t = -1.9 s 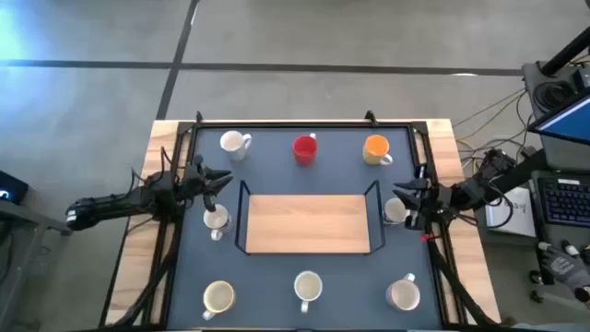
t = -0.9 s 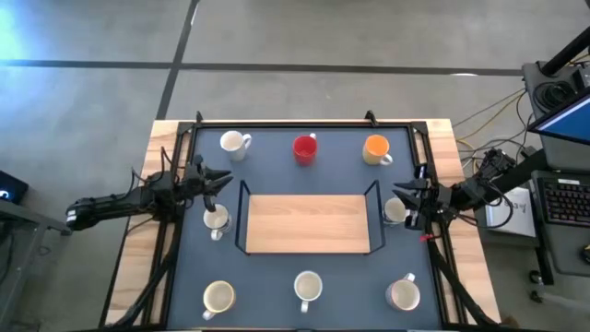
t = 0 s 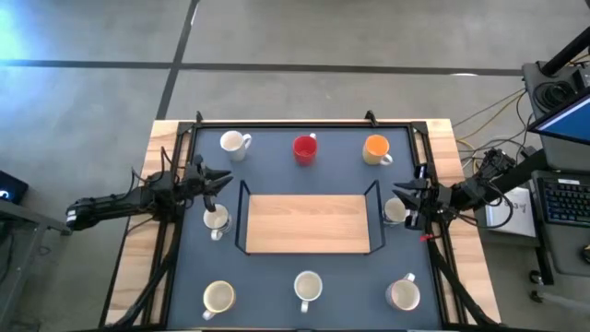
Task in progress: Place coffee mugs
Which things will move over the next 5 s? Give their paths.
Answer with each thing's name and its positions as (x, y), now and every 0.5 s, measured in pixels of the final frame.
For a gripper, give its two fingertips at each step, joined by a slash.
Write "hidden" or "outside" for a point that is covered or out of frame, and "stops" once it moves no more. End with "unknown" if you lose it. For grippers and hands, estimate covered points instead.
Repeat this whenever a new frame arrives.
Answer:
robot's right gripper: (386, 195)/(387, 191) (386, 195)/(387, 191) (386, 195)/(387, 191) (387, 194)/(387, 191) (387, 192)/(386, 190) (392, 199)/(391, 196) (398, 171)/(397, 168) (380, 162)/(381, 160) (380, 155)/(383, 152) (374, 153)/(380, 152) (366, 146)/(373, 144)

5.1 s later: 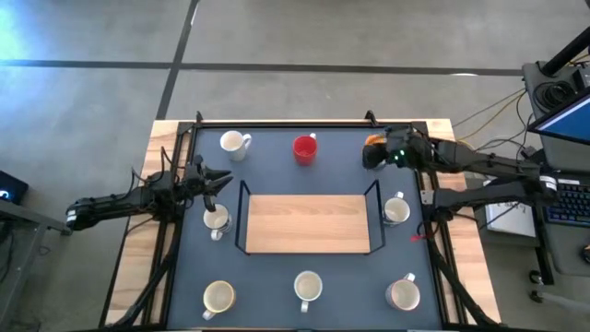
robot's right gripper: (364, 147)/(371, 145) (363, 150)/(370, 149) (361, 157)/(368, 155) (358, 150)/(364, 148) (366, 147)/(372, 145) (366, 155)/(368, 154) (356, 157)/(356, 157) (341, 178)/(341, 178) (349, 207)/(349, 207) (351, 213)/(351, 213) (352, 214)/(352, 214)

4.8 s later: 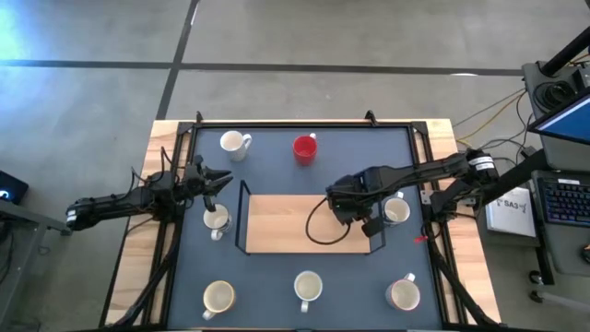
robot's right gripper: (351, 214)/(351, 213) (349, 215)/(348, 214) (344, 216)/(343, 210) (335, 219)/(337, 214) (325, 210)/(328, 207) (328, 217)/(328, 216) (345, 216)/(345, 216) (353, 215)/(353, 215) (352, 217)/(352, 214) (348, 215)/(348, 210) (346, 213)/(347, 209)

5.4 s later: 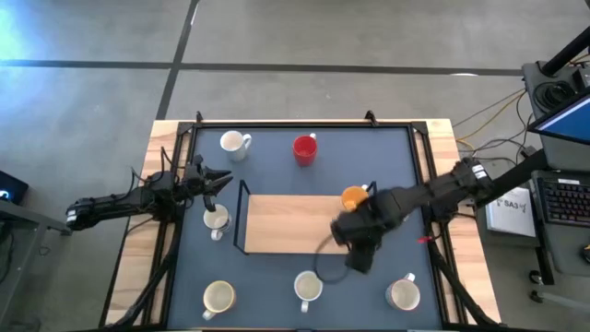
robot's right gripper: (361, 251)/(363, 246) (393, 285)/(392, 277) (401, 280)/(399, 273) (398, 282)/(395, 276) (401, 292)/(398, 285) (398, 293)/(395, 287) (398, 296)/(394, 289) (392, 292)/(387, 286) (393, 290)/(387, 285) (389, 290)/(387, 289) (387, 293)/(387, 293)

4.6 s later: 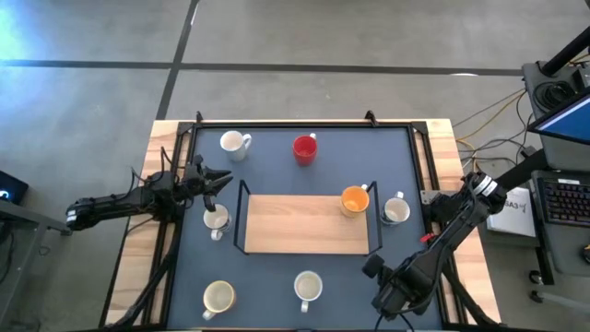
pale pink mug: hidden hidden (366, 302) (350, 285) (333, 256) (334, 237) (336, 234) (337, 233) (335, 232) (333, 234) (339, 239)
robot's right gripper: (388, 289)/(387, 289) (385, 295)/(385, 295) (368, 292)/(368, 292) (350, 271)/(350, 271) (335, 241)/(335, 241) (336, 225)/(336, 224) (339, 222)/(339, 221) (334, 221)/(333, 216) (325, 222)/(322, 217) (323, 225)/(321, 221) (331, 227)/(331, 227)

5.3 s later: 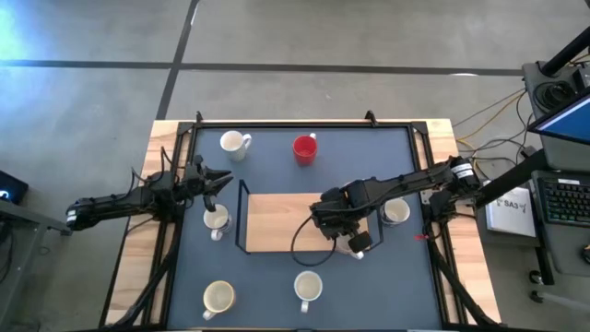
pale pink mug: (347, 242) (357, 237) stops
robot's right gripper: (340, 227)/(340, 227) (349, 223)/(349, 223) (351, 224)/(350, 222) (350, 224)/(348, 221) (328, 225)/(327, 221) (316, 199)/(317, 193) (307, 175)/(308, 163) (309, 166)/(311, 156) (307, 162)/(308, 153) (307, 163)/(307, 157) (311, 165)/(311, 165)

